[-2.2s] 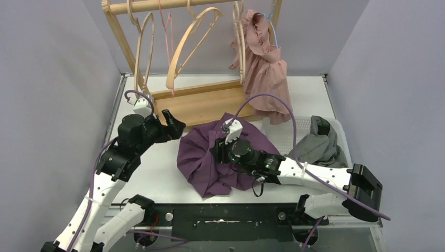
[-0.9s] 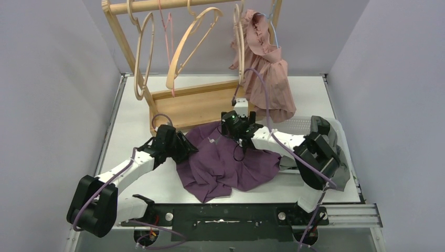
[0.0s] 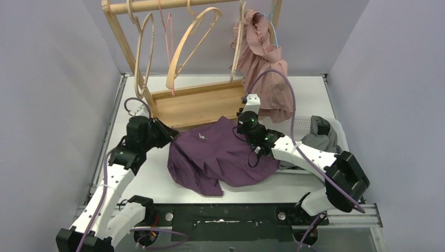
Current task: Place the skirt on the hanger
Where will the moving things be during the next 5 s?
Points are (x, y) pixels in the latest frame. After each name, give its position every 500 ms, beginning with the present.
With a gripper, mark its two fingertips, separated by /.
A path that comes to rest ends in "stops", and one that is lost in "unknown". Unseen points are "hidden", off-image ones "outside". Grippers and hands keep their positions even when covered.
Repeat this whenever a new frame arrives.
purple pleated skirt: (219, 157) (200, 166) (200, 168) (201, 168) (198, 159) (197, 148) (200, 159) stops
wooden hanger: (238, 40) (238, 40) (238, 40) (241, 40) (242, 40) (244, 39) (245, 39) (245, 39) (245, 39) stops
robot's left gripper: (177, 133)/(177, 133) (171, 151)/(171, 151) (166, 158)/(167, 157) (161, 155)/(161, 155) (147, 134)/(148, 134) (148, 110)/(149, 109) (170, 157)/(171, 155) (151, 142)/(161, 136) (146, 138)/(159, 133) (148, 133)/(161, 130) (146, 127)/(160, 124)
robot's right gripper: (241, 120)/(242, 120) (215, 141)/(229, 138) (197, 126)/(213, 124) (219, 134)/(219, 133) (233, 129)/(234, 129) (245, 112)/(245, 112) (246, 147)/(251, 148) (249, 119)/(265, 118) (260, 59)/(281, 62) (258, 57)/(264, 57) (260, 54)/(261, 54)

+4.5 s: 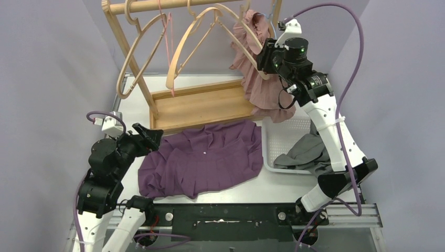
wooden hanger: (245, 38) (248, 37) (249, 43) (235, 101) (221, 145) (215, 152) (215, 149) (218, 147) (222, 147) (235, 148) (249, 151)
robot's left gripper: (148, 133)/(161, 130) (146, 127)/(160, 124) (144, 124)/(162, 122) (155, 115)/(171, 121) (184, 122)/(192, 136) (193, 137)/(195, 148) (196, 149)/(196, 149) (200, 147)/(200, 148) (199, 147)/(199, 148) (177, 137)/(183, 137) (175, 157)/(181, 151)
robot's right gripper: (258, 57)/(264, 57) (260, 54)/(261, 54) (265, 61)/(266, 60) (265, 123)/(265, 122) (258, 156)/(259, 155) (256, 158)/(256, 157) (253, 157)/(255, 143) (222, 153)/(223, 133) (213, 143)/(213, 142) (236, 135)/(236, 134) (239, 142)/(240, 142)

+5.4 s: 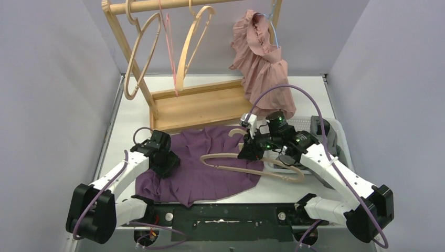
wooden hanger: (251, 162) (246, 168) (242, 176) (239, 179) (238, 180) (238, 176) (240, 171) (234, 167) (225, 166) (225, 157) (227, 148)
robot's left gripper: (170, 173)/(177, 165) (169, 158)/(179, 150) (170, 166)/(181, 161) (177, 163)/(187, 160) (180, 164)/(191, 163) (179, 168)/(179, 168) (179, 166)/(179, 166) (187, 162)/(187, 162) (208, 150)/(208, 150) (186, 128)/(202, 136) (197, 120)/(207, 138)
robot's right gripper: (239, 156)/(239, 156) (234, 164)/(234, 163) (231, 174)/(231, 173) (229, 177)/(229, 176) (227, 177)/(227, 177) (227, 176)/(227, 175) (233, 162)/(233, 162) (226, 165)/(226, 164) (214, 159)/(214, 158) (215, 147)/(216, 146) (217, 138)/(217, 137)

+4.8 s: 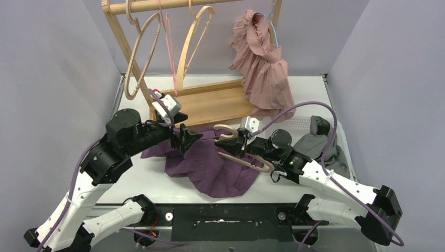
purple pleated skirt: (207, 161) (204, 162) (203, 163) (202, 163) (187, 149) (185, 148) (184, 150) (183, 151) (181, 153) (189, 159) (197, 162)
wooden hanger: (226, 149) (228, 147) (229, 147) (226, 139) (212, 108) (218, 104) (216, 106) (213, 107) (208, 110) (206, 122) (206, 131)
robot's left gripper: (189, 116)/(202, 132) (202, 132)/(205, 142) (207, 138)/(208, 147) (206, 142)/(206, 144) (189, 114)/(190, 115) (191, 111)/(192, 113) (189, 113)/(190, 115) (186, 114)/(187, 116) (184, 116)/(185, 117) (179, 133)/(180, 135) (182, 144)/(183, 146)
robot's right gripper: (216, 140)/(216, 139) (218, 141)/(218, 140) (218, 144)/(218, 143) (221, 146)/(225, 128) (246, 133)/(258, 124) (234, 122)/(246, 129) (229, 124)/(238, 132) (228, 127)/(238, 136) (230, 133)/(234, 137) (258, 127)/(258, 127) (264, 116)/(264, 116)

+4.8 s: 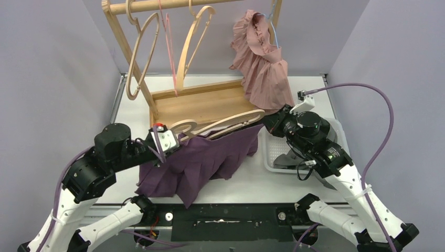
purple pleated skirt: (196, 163) (198, 161) (200, 163) (202, 165) (200, 168) (208, 168) (222, 162) (233, 153) (225, 159) (222, 163) (218, 166)
wooden hanger: (205, 130) (209, 134) (212, 138) (214, 143) (212, 146) (216, 140) (223, 129) (226, 123) (222, 128) (219, 134) (217, 137)
robot's left gripper: (181, 142)/(182, 144) (184, 145)/(185, 147) (194, 144)/(194, 145) (199, 148)/(199, 150) (195, 148)/(196, 149) (185, 148)/(186, 150) (160, 128)/(169, 140) (201, 107)/(208, 119) (218, 121)/(220, 129) (224, 132)/(224, 132) (222, 136)/(222, 136)
robot's right gripper: (264, 117)/(264, 117) (264, 114)/(264, 114) (244, 123)/(244, 123) (232, 139)/(235, 126) (225, 143)/(225, 143) (231, 138)/(231, 137) (238, 127)/(238, 126) (236, 125)/(237, 125) (235, 131)/(235, 130) (235, 135)/(235, 134) (240, 141)/(243, 124)

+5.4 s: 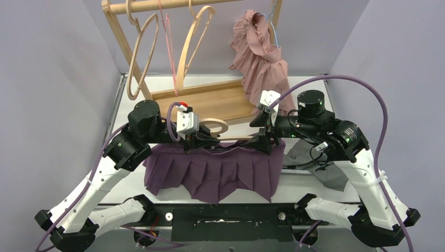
purple pleated skirt: (215, 168) (215, 168) (225, 160) (246, 135) (258, 108) (253, 88) (252, 73) stops
wooden hanger: (216, 140) (216, 138) (226, 127) (246, 97) (255, 61) (256, 41) (256, 29) stops
robot's left gripper: (220, 138)/(220, 138) (219, 138)/(219, 138) (198, 111)/(204, 120) (181, 100)/(190, 108) (182, 106)/(190, 113) (186, 107)/(194, 114) (184, 112)/(192, 119) (184, 113)/(192, 119) (185, 118)/(193, 124) (187, 131)/(199, 138) (188, 133)/(202, 142)
robot's right gripper: (245, 142)/(249, 126) (245, 140)/(245, 140) (251, 139)/(251, 138) (263, 103)/(263, 103) (264, 76)/(265, 75) (261, 52)/(262, 52) (263, 38)/(264, 38) (261, 31)/(272, 30) (300, 58)/(320, 62) (310, 128)/(332, 140) (312, 145)/(325, 157)

